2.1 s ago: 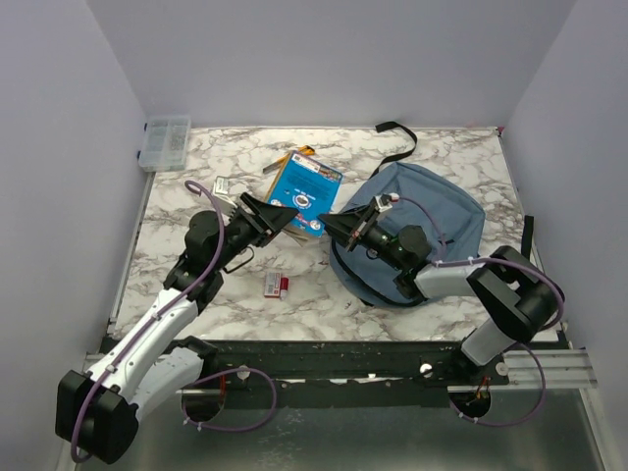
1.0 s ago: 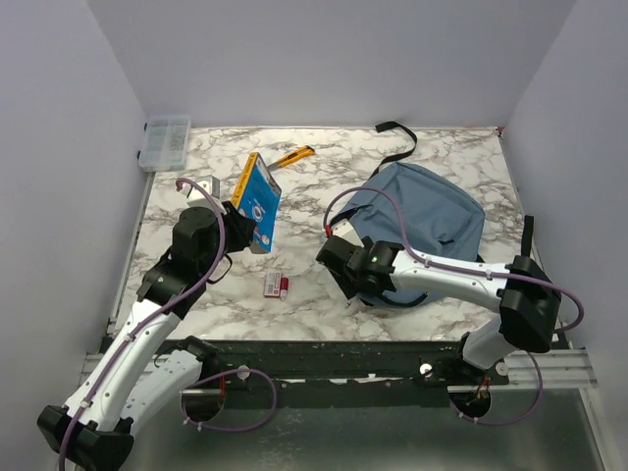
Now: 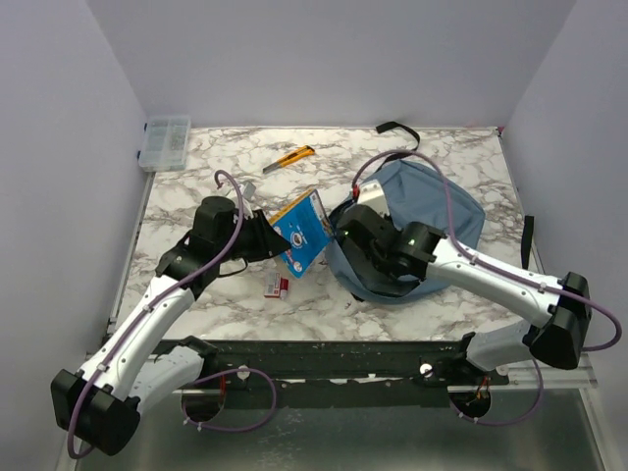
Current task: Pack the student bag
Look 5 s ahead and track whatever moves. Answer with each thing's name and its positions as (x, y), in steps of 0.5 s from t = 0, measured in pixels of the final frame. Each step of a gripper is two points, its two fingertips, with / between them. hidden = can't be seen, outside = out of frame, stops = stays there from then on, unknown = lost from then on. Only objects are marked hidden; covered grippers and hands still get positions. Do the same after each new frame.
blue book: (301, 233) (329, 236) (351, 241) (367, 237) hidden (397, 218) (393, 226) (391, 228) (391, 217) (389, 212) hidden
robot's left gripper: (284, 245)/(290, 244) (307, 250)/(310, 246) (332, 248)/(334, 243) (372, 237)/(374, 232) (389, 222)/(391, 217) (386, 233)/(395, 216) (380, 245)/(394, 221) (381, 236)/(399, 213) (353, 248)/(374, 229) (324, 246)/(341, 239) (341, 256)/(355, 263)
robot's right gripper: (377, 237)/(377, 237) (377, 210)/(377, 210) (373, 210)/(373, 210) (374, 208)/(374, 208) (375, 209)/(375, 209) (376, 211)/(376, 211) (377, 211)/(377, 211) (377, 214)/(377, 214) (378, 216)/(378, 216) (362, 235)/(367, 234) (367, 250)/(391, 255)

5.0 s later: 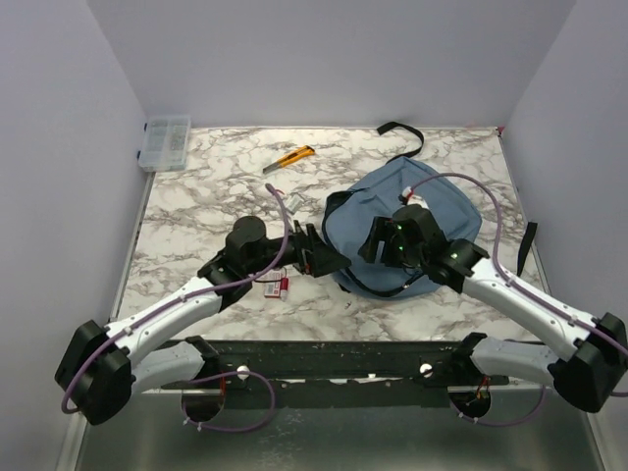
robot's left gripper: (337, 254)/(351, 261) (385, 270)/(396, 285) (418, 272)/(433, 282) (414, 277)/(423, 282) (411, 277)/(417, 281) (409, 277)/(409, 277) (412, 272)/(412, 272) (409, 273)/(409, 273) (352, 259)/(352, 259) (318, 233)/(318, 233) (334, 251)/(344, 250)
robot's right gripper: (362, 250)/(387, 254) (414, 262)/(432, 274) (427, 258)/(440, 273) (422, 257)/(435, 269) (423, 256)/(434, 268) (423, 262)/(434, 273) (416, 269)/(428, 279) (419, 273)/(419, 274) (436, 259)/(436, 259) (436, 252)/(436, 252) (426, 243)/(433, 246)

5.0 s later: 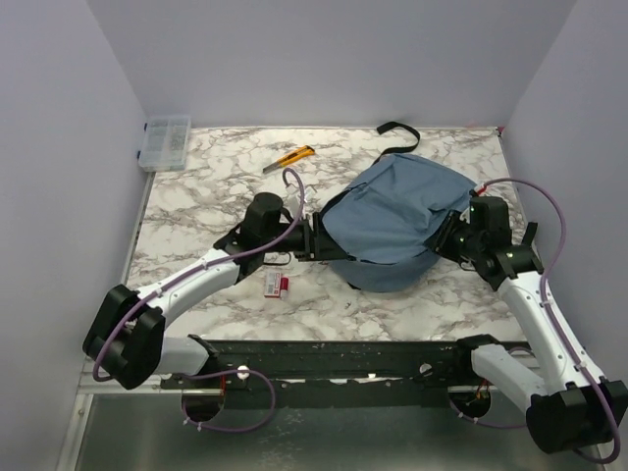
robot's left gripper: (338, 254)/(347, 254) (334, 238)/(354, 244) (295, 230)/(316, 227) (334, 244)/(355, 245) (353, 234)/(376, 241) (361, 267)/(380, 272) (359, 261)/(377, 267) (336, 261)/(362, 264) (349, 264)/(350, 264) (341, 260)/(353, 261) (335, 260)/(355, 252)
robot's right gripper: (425, 243)/(434, 247) (377, 257)/(392, 260) (365, 284)/(376, 286) (372, 276)/(384, 278) (390, 262)/(401, 265) (382, 300)/(390, 303) (374, 271)/(397, 279) (377, 273)/(400, 293) (378, 275)/(403, 292) (384, 265)/(392, 286) (381, 276)/(381, 276)

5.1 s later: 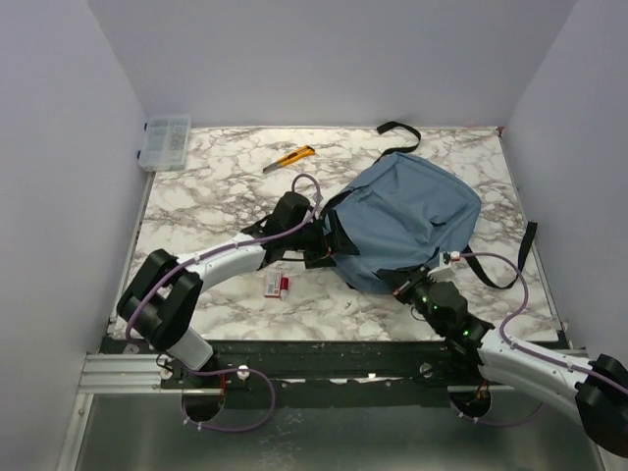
robot's left gripper: (336, 262)/(358, 251) (346, 248)/(348, 247) (355, 241)/(355, 241) (358, 247)/(358, 246) (346, 258)/(351, 255) (337, 247)/(351, 247) (363, 252)/(375, 255) (365, 257)/(375, 261) (363, 258)/(364, 258) (327, 227)/(327, 227) (349, 229)/(349, 229)
robot's right gripper: (380, 271)/(380, 271) (381, 266)/(381, 266) (360, 274)/(377, 280) (371, 281)/(376, 293) (374, 278)/(374, 278) (378, 274)/(378, 274) (379, 274)/(379, 274) (379, 274)/(379, 274) (381, 273)/(381, 273) (399, 271)/(399, 271) (406, 257)/(425, 270)

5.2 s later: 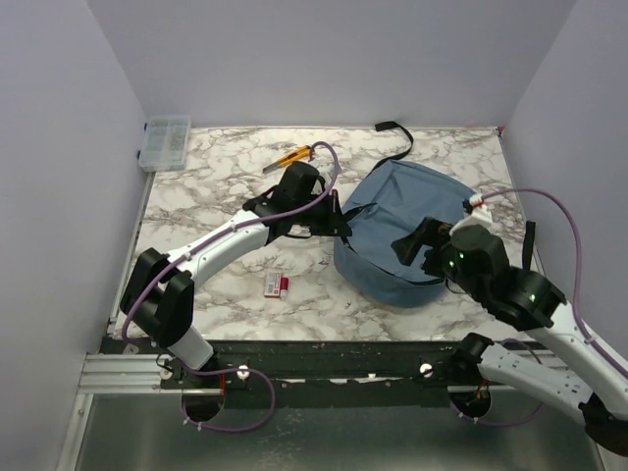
blue-grey backpack: (406, 232) (407, 233) (408, 233) (412, 233) (414, 235) (409, 242) (407, 243) stops
robot's left gripper: (351, 233)/(351, 233) (353, 234)/(353, 234) (353, 234)/(353, 234) (352, 228)/(352, 228) (357, 200)/(357, 200) (346, 229)/(346, 229) (353, 224)/(353, 224) (358, 212)/(358, 212) (333, 207)/(349, 200) (343, 262)/(363, 259) (348, 269)/(351, 269)
robot's right gripper: (393, 243)/(424, 252) (357, 259)/(380, 247) (348, 255)/(352, 251) (361, 262)/(361, 262) (369, 267)/(370, 265) (343, 251)/(364, 247) (353, 260)/(353, 260) (353, 264)/(353, 264) (326, 259)/(351, 256) (414, 216)/(438, 230) (438, 224)/(452, 239)

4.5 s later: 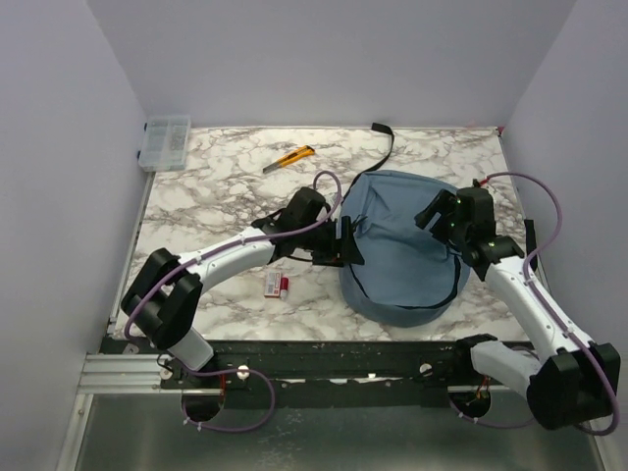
blue-grey backpack: (404, 247) (404, 247) (404, 247) (404, 247) (404, 247) (404, 247) (400, 244) (398, 243) (395, 243) (394, 241) (396, 235)
robot's left gripper: (344, 263)/(363, 261) (348, 270)/(351, 269) (349, 270)/(350, 270) (349, 270)/(351, 270) (349, 270)/(351, 270) (350, 270)/(351, 270) (352, 267)/(352, 267) (352, 267)/(352, 267) (346, 264)/(346, 264) (346, 258)/(346, 258) (341, 241)/(342, 241)
robot's right gripper: (418, 217)/(440, 232) (439, 223)/(453, 239) (439, 227)/(449, 238) (441, 230)/(446, 241) (443, 234)/(445, 237) (446, 229)/(446, 229) (372, 209)/(372, 209) (360, 209)/(360, 209) (363, 201)/(376, 207) (400, 230)/(403, 231) (394, 236)/(398, 238)

